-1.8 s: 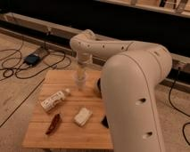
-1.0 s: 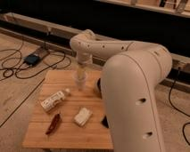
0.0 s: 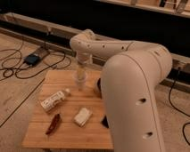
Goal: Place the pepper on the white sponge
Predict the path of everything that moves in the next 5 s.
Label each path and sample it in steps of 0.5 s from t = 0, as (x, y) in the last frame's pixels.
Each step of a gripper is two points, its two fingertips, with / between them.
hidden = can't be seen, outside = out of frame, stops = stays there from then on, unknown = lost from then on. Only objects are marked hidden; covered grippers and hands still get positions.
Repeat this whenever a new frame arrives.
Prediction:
robot's right gripper: (80, 79)/(89, 65) (80, 79)/(89, 65) (80, 79)/(89, 65) (80, 79)/(89, 65) (80, 79)/(89, 65) (80, 81)/(88, 66) (73, 88)/(80, 71) (71, 100)/(72, 80) (72, 107)/(67, 87) (72, 114)/(64, 96) (69, 120)/(59, 104)

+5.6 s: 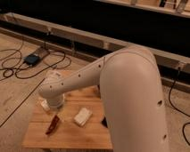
robot's right gripper: (64, 124)/(51, 108) (63, 126)/(49, 112) (63, 127)/(48, 115) (63, 128)/(48, 117) (63, 128)/(48, 117) (63, 128)/(47, 116) (61, 129)/(45, 118) (61, 130)/(44, 119) (61, 131)/(44, 121) (57, 129)/(49, 125) (54, 125)/(53, 124)

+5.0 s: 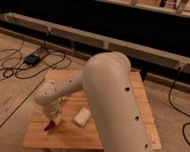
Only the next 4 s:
dark red chili pepper: (53, 123) (63, 121) (72, 119) (79, 117) (81, 115) (82, 114) stops
robot's right gripper: (54, 125)/(53, 124) (62, 121)/(62, 120) (74, 121)/(73, 120) (80, 119)/(79, 118) (82, 117)/(82, 116) (84, 117)/(81, 114) (87, 121)/(77, 108) (88, 122)/(76, 106) (88, 121)/(76, 105)

